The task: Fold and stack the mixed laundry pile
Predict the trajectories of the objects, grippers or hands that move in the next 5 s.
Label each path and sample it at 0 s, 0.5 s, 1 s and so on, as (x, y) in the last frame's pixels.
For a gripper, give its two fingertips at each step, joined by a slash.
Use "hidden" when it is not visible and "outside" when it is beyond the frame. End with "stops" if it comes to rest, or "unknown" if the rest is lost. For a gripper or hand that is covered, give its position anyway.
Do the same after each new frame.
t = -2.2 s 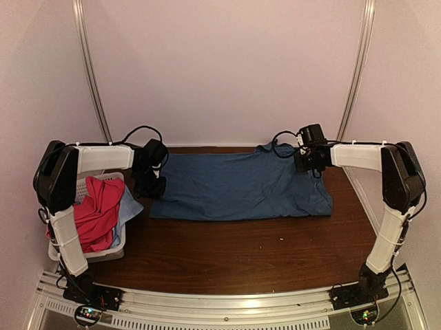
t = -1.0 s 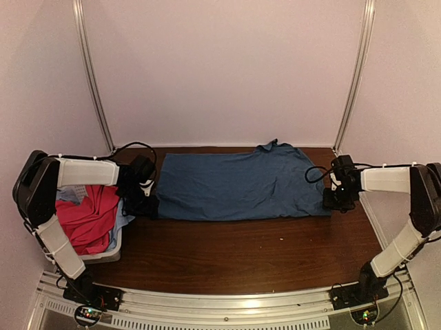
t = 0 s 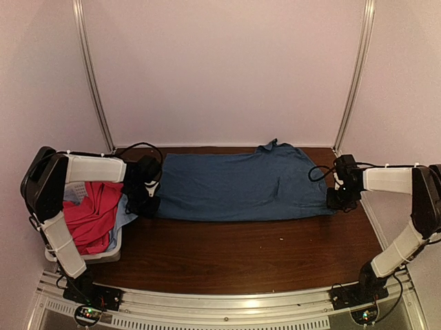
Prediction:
left gripper: (152, 217)/(155, 214) (151, 223)/(154, 221) (155, 215)/(159, 212) (161, 202)/(167, 198) (159, 201)/(164, 197) (157, 201)/(162, 197) (158, 201)/(163, 197) (158, 201)/(163, 197) (158, 201)/(163, 197) (162, 199)/(167, 195) (168, 214)/(173, 211)
right gripper: (331, 209)/(328, 207) (328, 216)/(325, 214) (316, 205)/(313, 202) (301, 189)/(297, 185) (270, 188)/(264, 183) (257, 185)/(250, 181) (278, 180)/(273, 176) (281, 187)/(277, 184) (283, 183)/(280, 181) (284, 182)/(280, 179) (301, 200)/(297, 197)

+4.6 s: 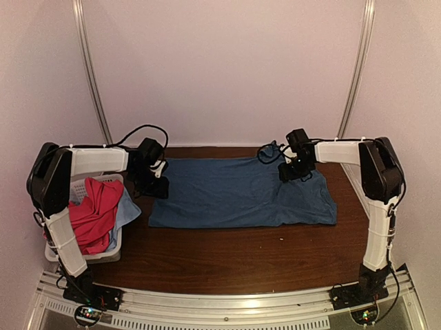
dark blue T-shirt: (245, 190) (245, 190) (246, 198) stops
left gripper: (163, 199)/(168, 195) (169, 216)/(173, 214) (167, 223)/(170, 221) (170, 184)/(174, 180) (175, 151)/(180, 147) (176, 158)/(182, 154) (176, 161)/(182, 157) (176, 161)/(181, 157) (175, 161)/(181, 156) (169, 156)/(173, 153) (164, 162)/(168, 159)
right gripper: (284, 182)/(280, 179) (304, 203)/(300, 200) (316, 220)/(313, 218) (319, 188)/(315, 183) (303, 166)/(299, 161) (282, 166)/(277, 161) (278, 161)/(275, 158) (277, 163)/(273, 161) (269, 151)/(265, 148) (289, 146)/(282, 139) (303, 160)/(298, 155)

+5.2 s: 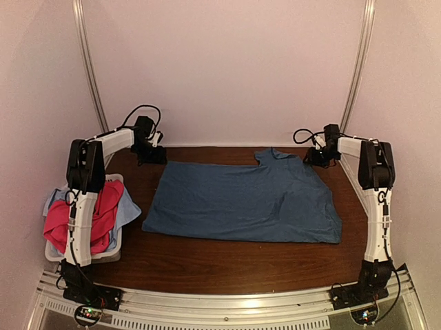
dark blue T-shirt: (247, 201) (247, 201) (247, 201) (247, 201) (247, 201) (247, 201) (247, 199) (245, 200) (242, 204) (241, 207) (239, 210)
left gripper: (163, 164)/(167, 161) (163, 164)/(168, 161) (164, 164)/(168, 160) (166, 163)/(171, 159) (168, 164)/(172, 162) (168, 163)/(171, 161) (166, 157)/(169, 155) (161, 161)/(164, 159) (155, 171)/(158, 169) (151, 178)/(153, 176) (149, 185)/(152, 183)
right gripper: (307, 165)/(303, 161) (305, 165)/(301, 161) (302, 165)/(299, 162) (301, 165)/(298, 162) (301, 165)/(298, 162) (302, 163)/(299, 161) (304, 154)/(302, 152) (308, 160)/(306, 158) (313, 167)/(311, 165) (315, 178)/(313, 176) (313, 187)/(311, 185)

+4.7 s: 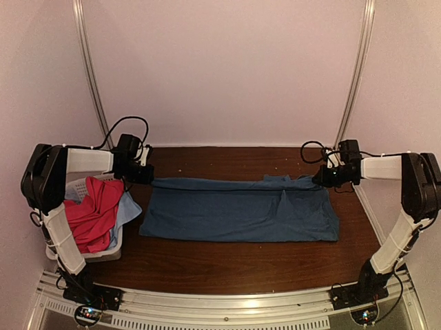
left gripper: (150, 183)/(152, 181) (149, 187)/(152, 185) (149, 191)/(152, 188) (151, 177)/(156, 173) (159, 169)/(163, 164) (162, 169)/(167, 164) stops
right gripper: (315, 183)/(313, 181) (312, 190)/(310, 188) (309, 197)/(306, 194) (303, 175)/(298, 169) (282, 178)/(277, 173) (277, 185)/(273, 181) (280, 180)/(277, 177) (289, 190)/(285, 188) (299, 208)/(295, 205) (299, 219)/(294, 216) (280, 219)/(273, 214)

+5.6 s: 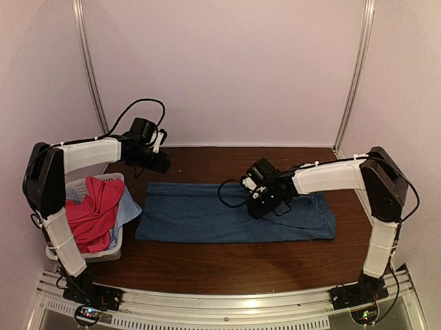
left gripper: (165, 173)/(170, 167) (164, 173)/(169, 167) (163, 174)/(168, 168) (163, 175)/(168, 170) (161, 184)/(166, 179) (169, 188)/(175, 184) (170, 194)/(174, 192) (169, 190)/(173, 188) (213, 205)/(224, 198) (237, 226)/(251, 219) (243, 227)/(257, 219)
right gripper: (257, 219)/(249, 213) (258, 221)/(254, 219) (264, 221)/(261, 218) (270, 220)/(267, 217) (274, 230)/(267, 227) (299, 198)/(295, 194) (311, 195)/(308, 191) (311, 179)/(308, 176) (309, 203)/(304, 199) (305, 216)/(300, 211) (303, 218)/(299, 214)

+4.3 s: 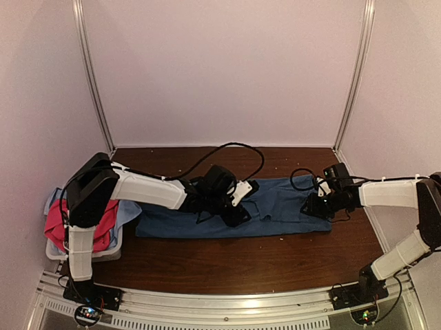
dark blue T-shirt: (235, 208) (235, 208) (235, 208) (235, 208) (235, 208) (235, 208) (235, 208) (235, 208) (232, 203) (229, 196) (229, 196)
left gripper: (235, 226)/(249, 219) (241, 226)/(255, 219) (247, 227)/(260, 220) (249, 227)/(261, 221) (245, 227)/(253, 222) (242, 229)/(249, 225) (233, 213)/(244, 207) (217, 196)/(229, 189) (195, 199)/(204, 192) (180, 209)/(189, 202) (182, 224)/(194, 215)
right gripper: (306, 215)/(300, 210) (304, 217)/(299, 213) (302, 219)/(298, 216) (302, 220)/(298, 217) (306, 217)/(302, 215) (308, 219)/(305, 217) (309, 203)/(305, 199) (305, 190)/(301, 185) (291, 181)/(288, 178) (281, 160)/(278, 157) (290, 166)/(286, 162)

